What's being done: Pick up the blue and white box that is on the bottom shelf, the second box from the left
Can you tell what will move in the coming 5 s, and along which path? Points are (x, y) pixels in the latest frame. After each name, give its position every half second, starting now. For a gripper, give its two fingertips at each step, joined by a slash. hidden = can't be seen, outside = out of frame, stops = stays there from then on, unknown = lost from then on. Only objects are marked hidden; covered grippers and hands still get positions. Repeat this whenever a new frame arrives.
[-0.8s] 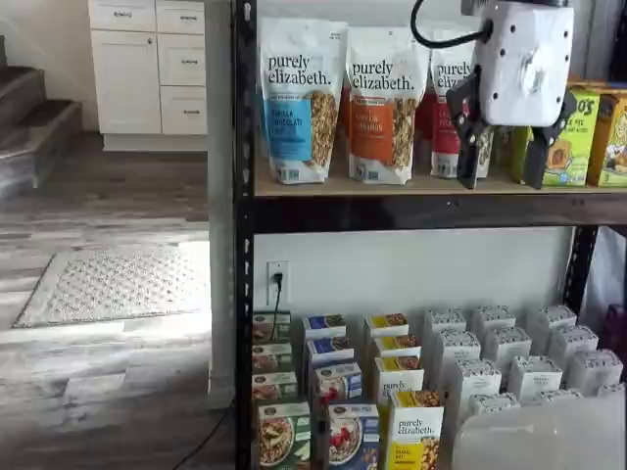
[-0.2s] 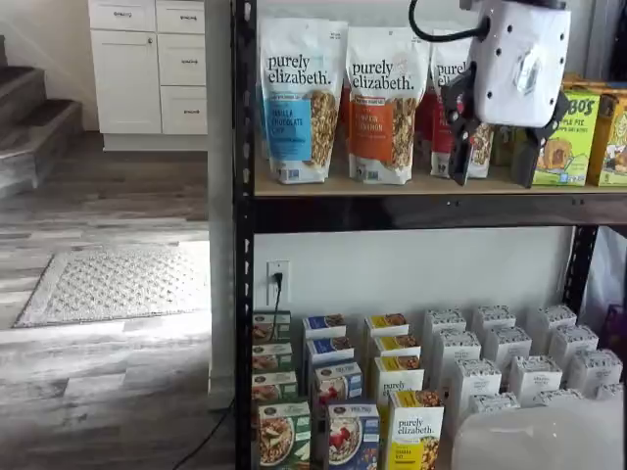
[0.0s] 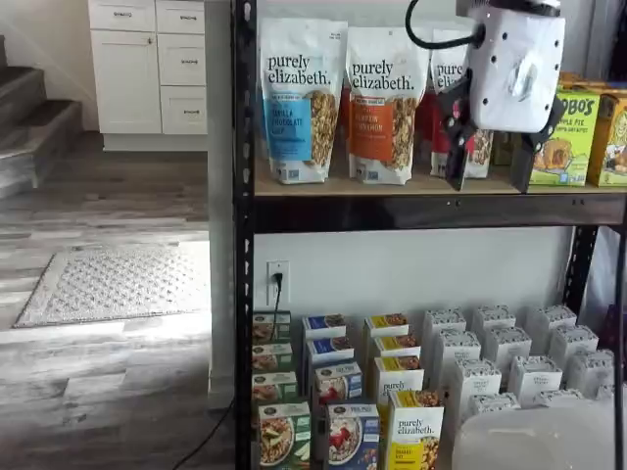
white gripper with black fingers: (456, 188)/(521, 191) (444, 211)/(506, 210) (428, 240)/(488, 240) (409, 264)/(467, 263) (395, 286)/(451, 285) (385, 306)/(439, 305) (383, 320)/(436, 317) (382, 333)/(434, 329) (379, 345)/(430, 341) (375, 356)/(425, 352) (372, 363)/(420, 360)

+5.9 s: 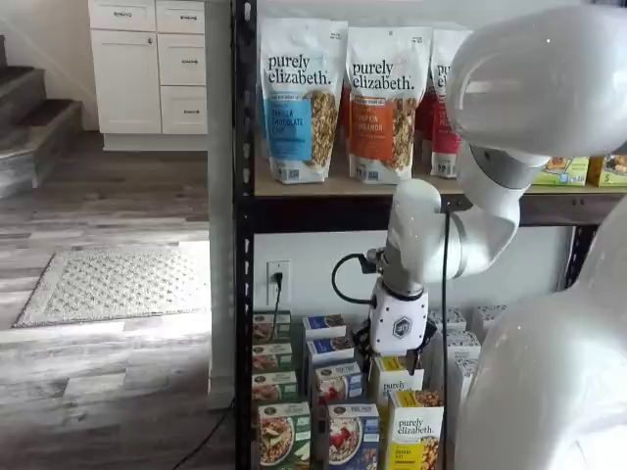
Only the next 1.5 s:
white gripper with black fingers: (366, 376)/(411, 374) (359, 380)/(404, 377) (352, 390)/(397, 387) (345, 397)/(388, 394)

